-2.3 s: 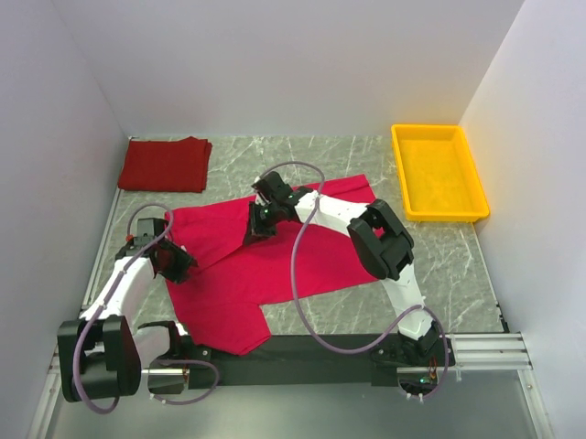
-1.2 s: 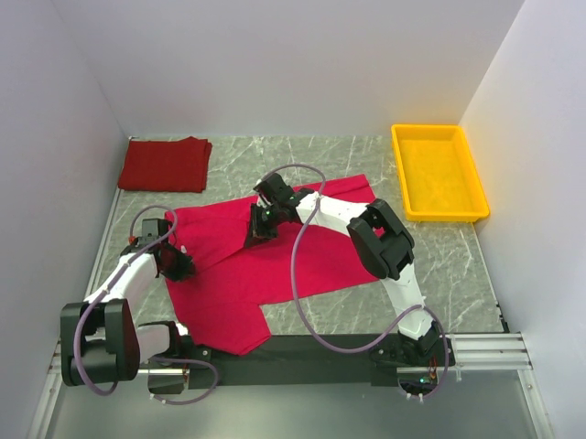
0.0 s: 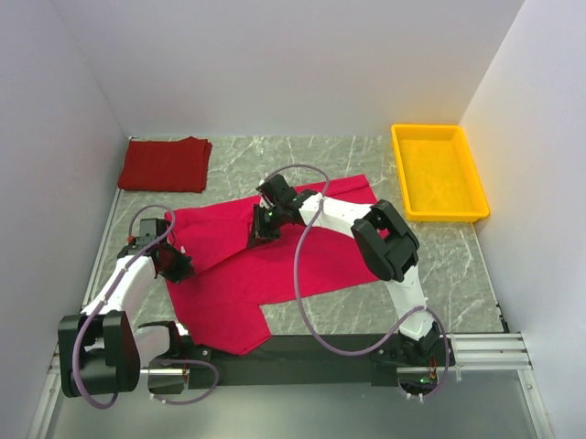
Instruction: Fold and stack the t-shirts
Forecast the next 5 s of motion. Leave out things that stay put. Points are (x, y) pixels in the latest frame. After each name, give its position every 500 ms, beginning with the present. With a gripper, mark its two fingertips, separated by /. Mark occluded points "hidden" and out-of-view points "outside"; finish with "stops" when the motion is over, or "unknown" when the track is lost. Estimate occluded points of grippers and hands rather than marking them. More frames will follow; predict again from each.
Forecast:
robot's left gripper: (194, 273)/(194, 273) (189, 276)/(194, 268) (178, 245)/(191, 227) (159, 221)/(170, 207) (161, 221)/(170, 208) (160, 222)/(169, 209) (159, 226)/(168, 213) (158, 228)/(168, 214) stops
robot's right gripper: (248, 247)/(248, 247) (247, 248)/(257, 249) (305, 193)/(316, 191) (344, 178)/(354, 178) (356, 171)/(367, 172) (358, 177)/(367, 178) (362, 182)/(364, 182) (362, 181)/(371, 180) (361, 168)/(367, 168) (362, 178)/(364, 178) (365, 182)/(365, 182)

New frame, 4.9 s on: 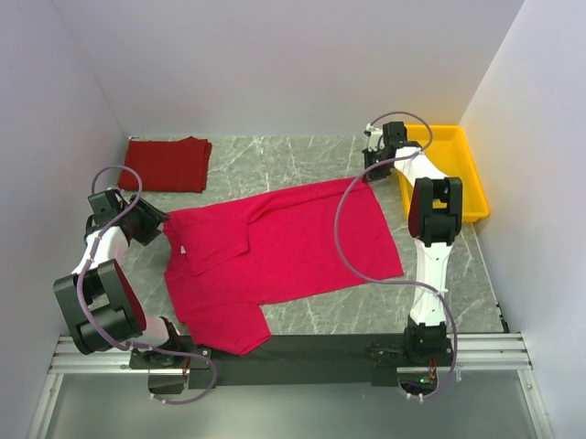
robot's left gripper: (160, 231)/(169, 217) (160, 232)/(169, 219) (159, 233)/(169, 219) (157, 231)/(167, 218) (162, 230)/(170, 217) (164, 220)/(169, 210) (169, 216)/(171, 212) (169, 210)/(169, 210) stops
robot's right gripper: (364, 181)/(364, 181) (367, 177)/(367, 177) (371, 191)/(371, 191) (371, 175)/(379, 172) (358, 174)/(365, 174) (356, 174)/(363, 175) (355, 173)/(362, 174) (361, 172)/(368, 174) (364, 178)/(370, 180) (362, 179)/(368, 181) (364, 181)/(364, 181)

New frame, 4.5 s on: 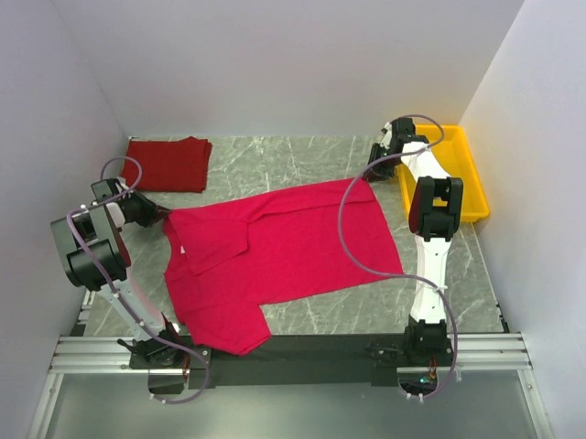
robot's left gripper: (170, 211)/(170, 211) (170, 211)/(170, 211) (168, 207)/(168, 207) (166, 205)/(166, 205) (155, 204)/(162, 192) (111, 202)/(128, 179) (159, 280)/(167, 253) (170, 304)/(180, 286) (166, 313)/(177, 298) (175, 305)/(175, 304) (177, 295)/(177, 295)
robot's right gripper: (362, 179)/(368, 181) (364, 181)/(364, 181) (366, 172)/(366, 172) (367, 177)/(367, 177) (365, 169)/(373, 171) (356, 183)/(365, 176) (374, 272)/(375, 259) (374, 259)/(376, 247) (372, 258)/(375, 246) (373, 256)/(376, 244) (380, 266)/(380, 254)

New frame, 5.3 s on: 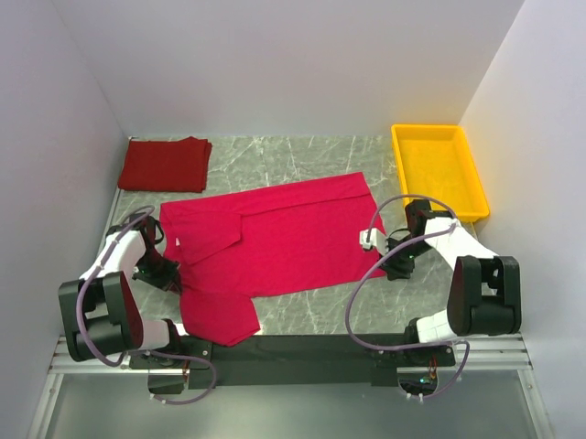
bright pink-red t-shirt: (266, 249) (266, 249) (265, 247) (263, 246) (261, 244) (262, 240) (261, 240) (261, 238) stops
robot's left gripper: (181, 292)/(181, 292) (184, 293)/(184, 293) (181, 292)/(181, 292) (179, 288)/(179, 288) (175, 287)/(175, 287) (173, 281)/(173, 281) (176, 279)/(176, 279) (174, 272)/(174, 272) (170, 263)/(170, 263) (173, 274)/(173, 274) (176, 292)/(176, 292)
robot's right gripper: (388, 279)/(388, 267) (390, 275)/(390, 267) (392, 257)/(392, 257) (389, 244)/(389, 244) (389, 243)/(389, 243) (390, 246)/(390, 246) (387, 245)/(387, 245) (387, 236)/(387, 236) (386, 232)/(386, 232) (389, 238)/(389, 238) (389, 250)/(389, 250)

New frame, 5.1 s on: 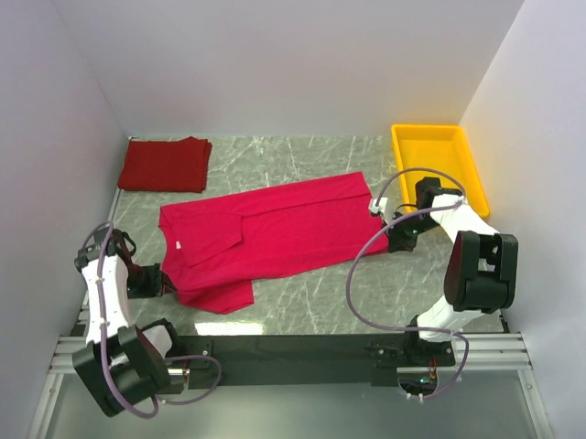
robot's left gripper: (175, 291)/(175, 291) (172, 281)/(172, 281) (172, 274)/(172, 274) (172, 272)/(172, 272) (171, 272)/(171, 272) (171, 271)/(171, 271) (171, 271)/(171, 271) (171, 269)/(171, 269) (170, 266)/(170, 266) (167, 260)/(167, 260) (168, 260)/(168, 260)
robot's right gripper: (389, 250)/(389, 250) (386, 234)/(386, 234) (381, 228)/(381, 228) (377, 222)/(377, 222) (377, 217)/(377, 217) (375, 213)/(375, 213) (375, 214)/(375, 214) (375, 214)/(375, 214) (376, 214)/(376, 214) (378, 219)/(378, 219) (383, 216)/(383, 216)

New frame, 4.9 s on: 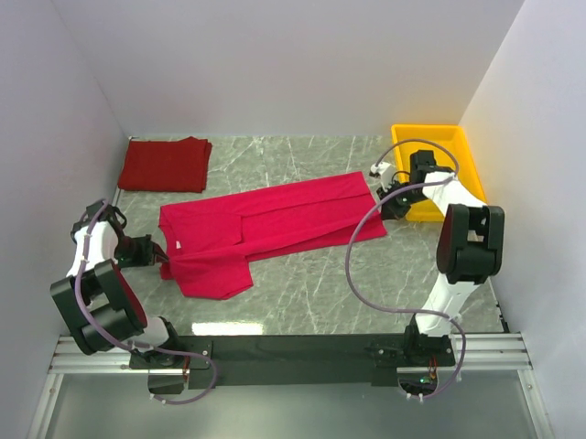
robot's left gripper: (167, 260)/(167, 260) (169, 265)/(169, 265) (172, 276)/(172, 276) (171, 267)/(171, 267) (170, 261)/(170, 261) (170, 259)/(170, 259) (170, 259)/(170, 259) (169, 258)/(169, 258) (169, 257)/(169, 257) (168, 256)/(168, 255) (163, 252)/(164, 243)
robot's right gripper: (382, 218)/(382, 218) (387, 232)/(387, 232) (392, 242)/(392, 242) (389, 233)/(389, 233) (383, 224)/(383, 224) (382, 224)/(382, 224) (380, 220)/(380, 220) (379, 219)/(379, 219) (377, 215)/(377, 215) (375, 213)/(375, 213) (375, 205)/(380, 202)

